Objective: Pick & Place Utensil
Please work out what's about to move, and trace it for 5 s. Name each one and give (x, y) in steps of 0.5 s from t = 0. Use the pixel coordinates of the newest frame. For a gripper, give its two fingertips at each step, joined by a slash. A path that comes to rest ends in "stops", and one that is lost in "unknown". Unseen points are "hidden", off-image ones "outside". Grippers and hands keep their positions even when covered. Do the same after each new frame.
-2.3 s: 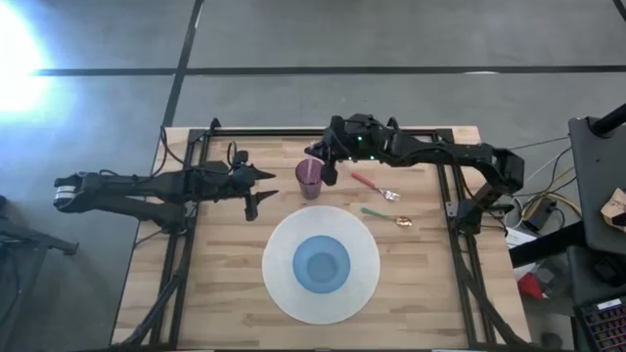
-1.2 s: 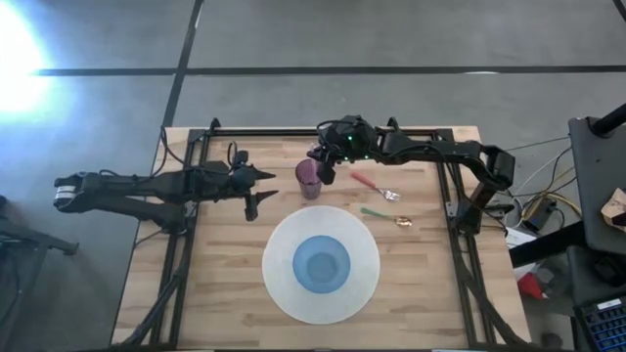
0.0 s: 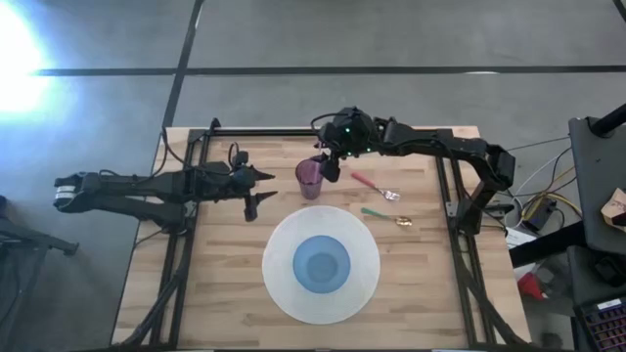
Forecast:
pink straw: (316, 165) (317, 165) (317, 164) (317, 164) (316, 164) (315, 163) (313, 163) (306, 163) (287, 172) (268, 181) (256, 188)
purple cup: (310, 179) (310, 179) (310, 179) (310, 179) (310, 179) (310, 179) (309, 179) (302, 179) (284, 187) (265, 195) (254, 203)
robot's left gripper: (274, 176)/(276, 190) (274, 173)/(277, 187) (277, 167)/(279, 182) (289, 171)/(287, 185) (303, 178)/(298, 191) (303, 174)/(298, 186) (303, 179)/(298, 190) (300, 184)/(300, 185) (282, 181)/(282, 181) (258, 194)/(258, 194) (251, 216)/(251, 216)
robot's right gripper: (311, 159)/(315, 148) (319, 156)/(322, 145) (330, 150)/(333, 137) (359, 150)/(361, 136) (368, 153)/(370, 140) (368, 157)/(370, 144) (368, 157)/(370, 144) (368, 157)/(370, 144) (369, 159)/(371, 145) (371, 162)/(372, 149) (370, 165)/(372, 153)

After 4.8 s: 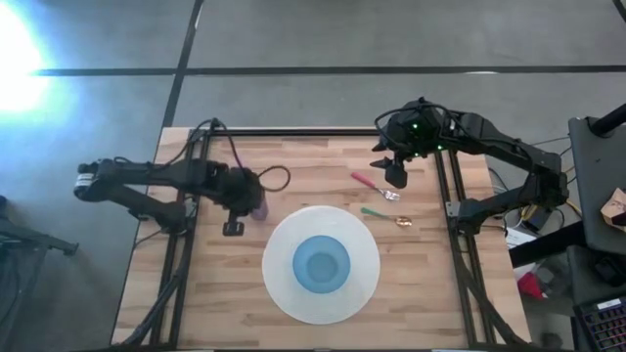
robot's left gripper: (252, 210)/(252, 210) (253, 218)/(253, 218) (257, 216)/(257, 216) (258, 217)/(258, 218) (257, 215)/(257, 220) (258, 211)/(256, 224) (256, 206)/(254, 220) (256, 198)/(252, 214) (267, 215)/(263, 230) (269, 217)/(264, 232) (265, 229)/(260, 245)
robot's right gripper: (371, 165)/(372, 152) (370, 165)/(372, 153) (370, 165)/(372, 153) (370, 165)/(372, 153) (370, 165)/(372, 153) (370, 165)/(372, 153) (371, 166)/(373, 153) (373, 174)/(375, 163) (388, 198)/(391, 188) (387, 222)/(388, 211) (386, 220)/(388, 209)

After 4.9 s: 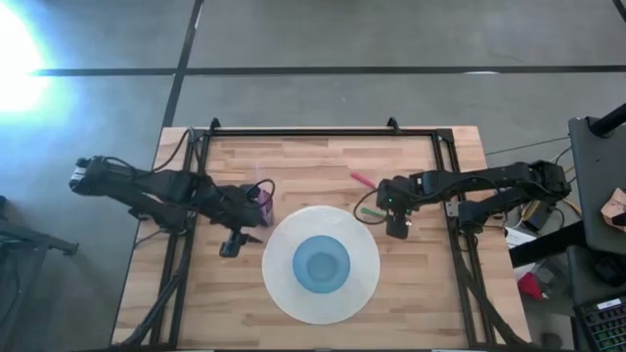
green-handled gold spoon: (387, 217) (387, 217) (387, 218) (387, 218) (386, 216) (385, 215) (384, 221) (379, 231) (368, 234) (338, 243) (327, 240)
robot's left gripper: (266, 226)/(261, 241) (262, 236)/(257, 251) (262, 236)/(257, 251) (262, 236)/(257, 251) (262, 236)/(257, 251) (262, 236)/(257, 251) (269, 235)/(265, 250) (267, 255)/(261, 271) (274, 261)/(269, 276) (283, 263)/(280, 279) (297, 242)/(299, 259)
robot's right gripper: (386, 220)/(387, 209) (386, 225)/(388, 214) (385, 224)/(386, 217) (386, 218)/(386, 218) (386, 216)/(386, 215) (384, 216)/(384, 216) (383, 222)/(383, 222) (378, 231)/(378, 231) (368, 234)/(368, 234) (338, 245)/(338, 245) (326, 233)/(326, 233)

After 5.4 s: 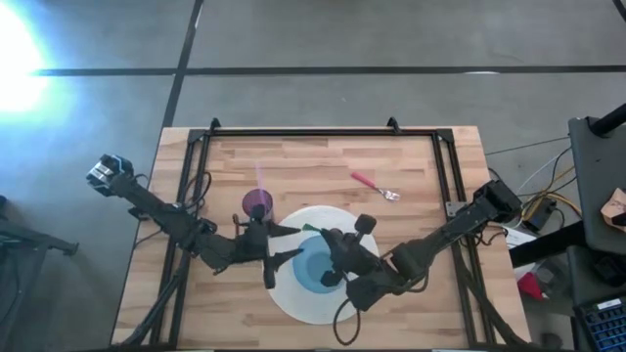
green-handled gold spoon: (323, 235) (318, 229) (313, 223) (311, 223) (309, 224) (304, 226) (299, 236) (299, 249) (302, 256) stops
robot's left gripper: (300, 231)/(304, 249) (302, 218)/(307, 236) (303, 206)/(308, 220) (306, 212)/(306, 212) (306, 216)/(306, 216) (299, 213)/(299, 213) (293, 224)/(293, 224) (295, 240)/(295, 240) (294, 246)/(294, 246) stops
robot's right gripper: (322, 230)/(322, 230) (314, 225)/(314, 224) (311, 219)/(311, 219) (311, 216)/(311, 216) (309, 219)/(311, 216) (322, 233)/(328, 221) (350, 226)/(355, 212) stops

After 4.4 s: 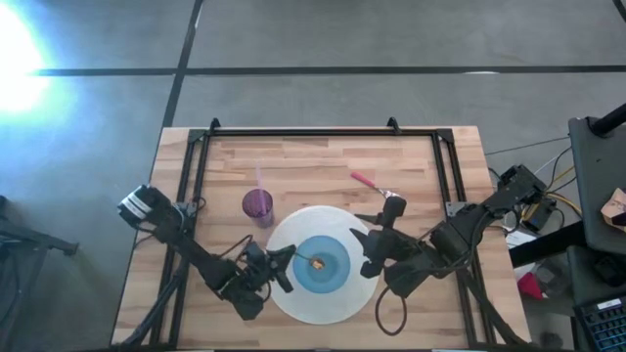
green-handled gold spoon: (302, 257) (303, 259) (303, 259) (304, 260) (311, 268) stops
robot's left gripper: (295, 248)/(295, 248) (296, 250)/(296, 250) (295, 249)/(296, 250) (296, 250)/(296, 251) (293, 249)/(299, 253) (286, 241)/(294, 249) (281, 235)/(286, 248) (269, 225)/(273, 239) stops
robot's right gripper: (351, 227)/(356, 215) (351, 227)/(356, 215) (351, 227)/(356, 215) (351, 227)/(356, 215) (352, 226)/(356, 215) (358, 223)/(363, 208) (383, 194)/(390, 181) (388, 179)/(395, 168) (381, 181)/(387, 172) (373, 188)/(377, 178) (371, 190)/(376, 181)

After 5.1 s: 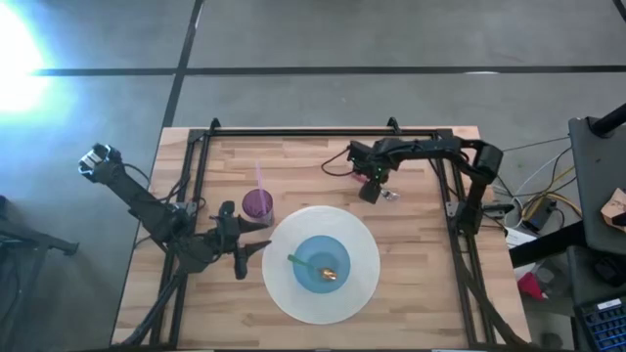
pink-handled fork: (376, 187) (376, 186) (377, 186) (378, 185) (364, 204) (349, 223) (331, 241) (318, 246) (313, 244) stops
robot's left gripper: (267, 226)/(271, 240) (267, 224)/(271, 238) (267, 224)/(271, 238) (267, 222)/(271, 236) (267, 224)/(272, 236) (274, 231)/(279, 242) (293, 241)/(297, 253) (304, 230)/(309, 242) (305, 226)/(310, 237) (308, 231)/(308, 233) (308, 232)/(309, 233)
robot's right gripper: (372, 190)/(376, 181) (374, 191)/(376, 187) (375, 189)/(375, 188) (376, 187)/(376, 186) (369, 201)/(369, 200) (350, 225)/(350, 223) (327, 239)/(327, 237) (312, 245)/(312, 243) (310, 242)/(310, 241) (311, 242)/(311, 241) (323, 245)/(324, 239)

